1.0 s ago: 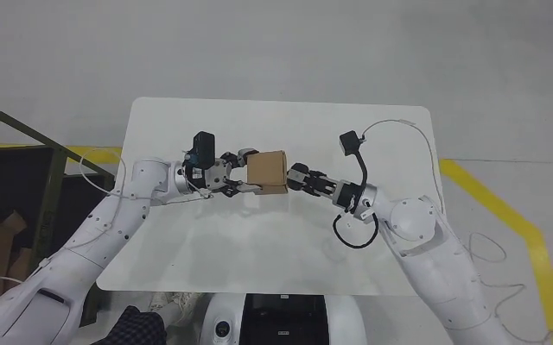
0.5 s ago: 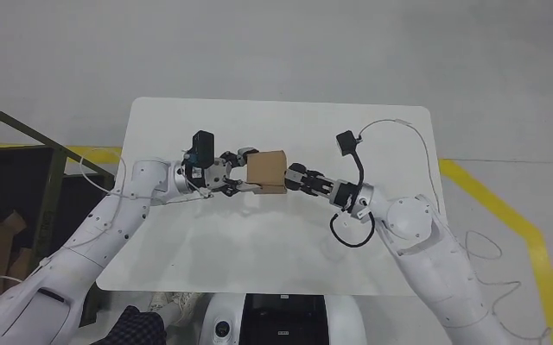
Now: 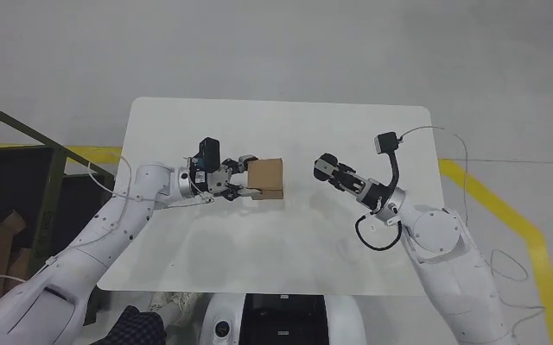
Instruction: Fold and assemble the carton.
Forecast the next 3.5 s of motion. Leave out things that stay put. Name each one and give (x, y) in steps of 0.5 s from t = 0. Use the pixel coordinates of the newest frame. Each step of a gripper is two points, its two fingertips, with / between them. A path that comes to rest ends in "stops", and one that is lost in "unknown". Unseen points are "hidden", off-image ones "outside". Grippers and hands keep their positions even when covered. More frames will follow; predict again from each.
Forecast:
brown cardboard carton: (265, 179) (270, 191) stops
robot's left gripper: (258, 161)/(261, 194) (264, 174)/(266, 204) (258, 166)/(261, 208) (236, 130)/(245, 176) (209, 106)/(223, 155) (189, 104)/(205, 152) stops
robot's right gripper: (314, 162)/(314, 162) (324, 166)/(324, 166) (323, 168)/(323, 168) (328, 165)/(328, 165) (372, 149)/(372, 149) (418, 137)/(423, 136) (409, 143)/(453, 139) (409, 144)/(454, 139)

